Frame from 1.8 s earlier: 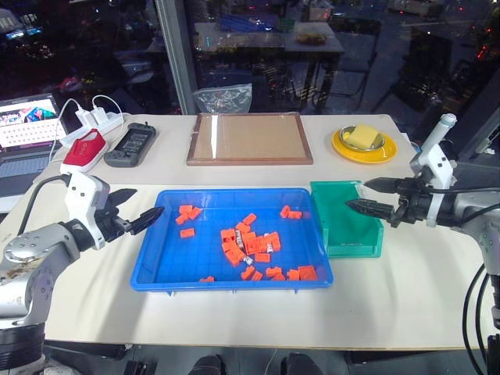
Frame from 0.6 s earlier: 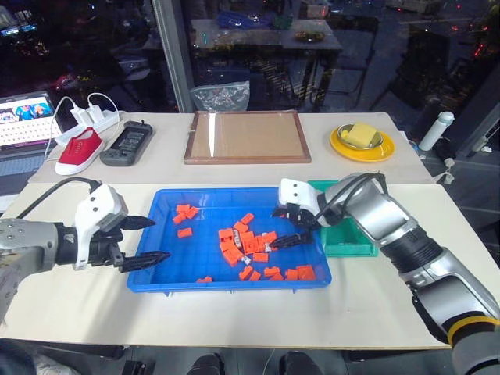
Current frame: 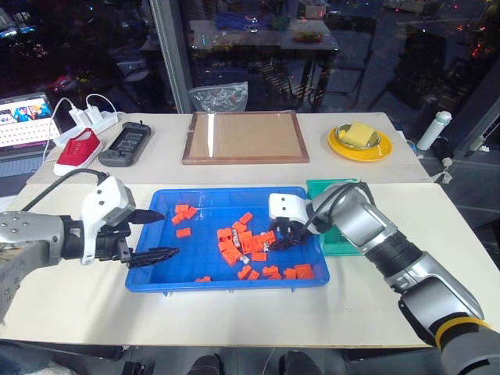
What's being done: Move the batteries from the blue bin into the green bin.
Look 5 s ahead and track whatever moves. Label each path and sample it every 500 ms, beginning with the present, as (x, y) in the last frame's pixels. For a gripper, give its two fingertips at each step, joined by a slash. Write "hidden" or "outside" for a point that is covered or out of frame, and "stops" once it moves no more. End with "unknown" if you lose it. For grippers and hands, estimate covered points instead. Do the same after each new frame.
silver battery: (265, 243) (265, 243) (264, 241) (264, 241) (264, 241) (264, 241) (262, 241) (262, 241) (262, 241) (262, 241) (283, 211)
orange block: (268, 236) (281, 220) (275, 219) hidden hidden hidden (275, 220) hidden hidden hidden (278, 219)
left gripper: (166, 217)/(180, 250) (170, 221)/(184, 254) (173, 221)/(186, 254) (174, 224)/(187, 257) (174, 226)/(187, 259) (173, 227)/(187, 259) (173, 225)/(187, 258) (174, 223)/(187, 257) (174, 222)/(189, 255) (175, 221)/(190, 254) (178, 220)/(193, 253)
right gripper: (270, 229)/(268, 248) (278, 214)/(277, 228) (287, 190)/(281, 215) (270, 215)/(266, 242) (262, 226)/(260, 253) (261, 227)/(259, 254) (270, 217)/(267, 245) (271, 216)/(268, 243) (266, 222)/(264, 249) (262, 228)/(261, 253) (284, 200)/(280, 220)

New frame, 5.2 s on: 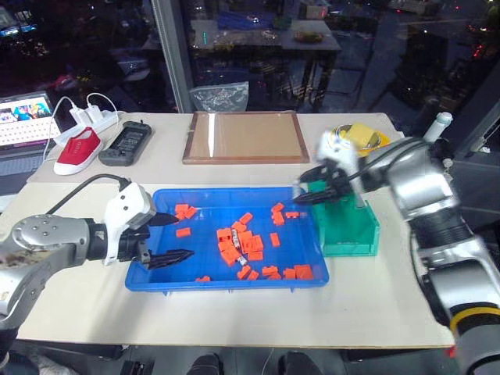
silver battery: (297, 191) (341, 193) (334, 205) hidden hidden hidden (340, 206) hidden hidden hidden hidden
silver battery: (235, 238) (229, 239) (230, 239) (231, 239) (231, 239) (231, 239) (230, 238) (231, 238) (244, 232) (248, 230) (249, 230)
silver battery: (241, 260) (235, 260) (237, 260) (237, 260) (237, 260) (236, 259) (233, 256) (233, 255) (240, 243) stops
orange block: (247, 245) (241, 245) (243, 245) (243, 245) (244, 245) (243, 244) (242, 242) (260, 220) (270, 207) hidden hidden
orange block: (255, 255) (249, 255) (251, 255) (251, 255) (251, 255) hidden hidden (259, 248) stops
left gripper: (180, 220)/(195, 252) (185, 216)/(198, 249) (185, 223)/(198, 255) (178, 222)/(192, 254) (170, 224)/(185, 255) (170, 224)/(184, 255) (173, 225)/(187, 257) (175, 224)/(189, 256) stops
right gripper: (298, 180)/(293, 201) (343, 184)/(335, 204) (344, 183)/(332, 203) (301, 192)/(295, 222) (251, 215)/(252, 249) (239, 226)/(239, 256) (241, 230)/(239, 252) (263, 214)/(261, 230) (266, 193)/(260, 220) (252, 212)/(246, 241) (249, 221)/(243, 237)

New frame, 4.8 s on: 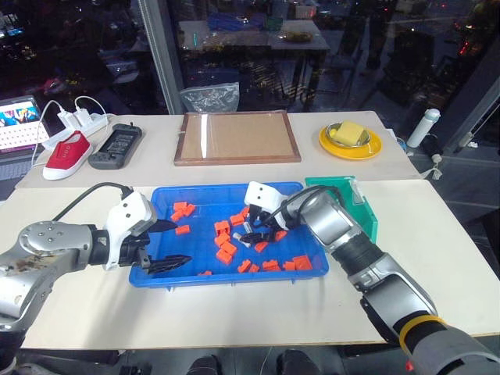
silver battery: (248, 230) (249, 230) (261, 204) (319, 174) (353, 188) (334, 223) hidden hidden hidden (335, 227) (329, 225)
silver battery: (241, 240) (242, 241) (241, 242) (242, 243) (243, 243) (242, 243) (243, 243) (242, 243) (240, 239) (259, 187) (338, 173)
left gripper: (177, 226)/(191, 258) (177, 227)/(191, 259) (184, 223)/(197, 255) (191, 216)/(204, 247) (194, 215)/(207, 246) (192, 217)/(205, 248) (187, 217)/(201, 248) (184, 217)/(198, 248) (184, 217)/(198, 248) (187, 207)/(201, 238) (188, 195)/(205, 224)
right gripper: (248, 218)/(240, 238) (251, 225)/(248, 236) (266, 200)/(262, 210) (326, 171)/(320, 180) (364, 176)/(357, 187) (339, 195)/(330, 215) (279, 215)/(272, 241) (242, 230)/(236, 255) (242, 234)/(239, 247) (264, 186)/(260, 195) (345, 171)/(340, 178)

